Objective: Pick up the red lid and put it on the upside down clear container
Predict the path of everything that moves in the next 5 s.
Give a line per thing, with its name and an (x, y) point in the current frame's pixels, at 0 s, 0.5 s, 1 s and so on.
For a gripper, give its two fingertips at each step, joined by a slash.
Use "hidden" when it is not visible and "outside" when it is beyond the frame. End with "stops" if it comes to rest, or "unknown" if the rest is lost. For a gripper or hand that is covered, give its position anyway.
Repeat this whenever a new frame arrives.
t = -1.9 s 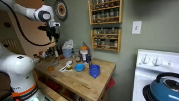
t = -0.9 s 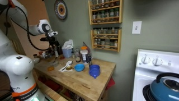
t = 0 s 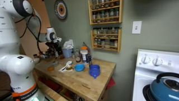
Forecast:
gripper: (60, 53)/(57, 51) (62, 57)/(59, 55) (61, 57)/(58, 55) (61, 57)/(58, 55) (61, 57)/(58, 55) (61, 57)/(58, 55) (61, 57)/(58, 55) (61, 57)/(58, 55) (61, 57)/(58, 55) (62, 57)/(59, 55) (64, 56)/(60, 55)

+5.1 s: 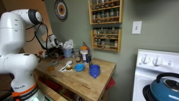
gripper: (63, 56)/(60, 55) (64, 59)/(61, 58) (64, 58)/(63, 58) (64, 58)/(64, 58) (62, 58)/(61, 58) (65, 58)/(62, 57) (66, 58)/(62, 57) (65, 59)/(63, 59) (64, 59)/(63, 59) (67, 57)/(67, 57) (66, 56)/(64, 56)

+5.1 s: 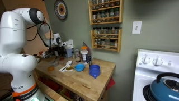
red lid: (62, 59) (62, 59) (62, 59) (62, 59) (62, 59) (63, 59) (63, 57) (62, 54) (64, 50) (69, 47) (70, 45)
gripper: (66, 56)/(63, 56) (66, 56)/(62, 56) (65, 59)/(61, 58) (65, 59)/(62, 59) (65, 58)/(64, 58) (65, 58)/(64, 59) (67, 56)/(66, 56) (65, 52)/(64, 52) (66, 49)/(66, 49) (72, 46)/(71, 46) (71, 46)/(71, 45)

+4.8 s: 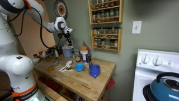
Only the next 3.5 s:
red lid: (70, 45) (71, 46) (74, 47) (75, 47) (75, 48) (75, 49) stops
gripper: (71, 46)/(71, 45) (74, 46)/(73, 46) (76, 48)/(76, 47) (76, 48)/(76, 47) (76, 49)/(76, 48) (77, 49)/(76, 49) stops

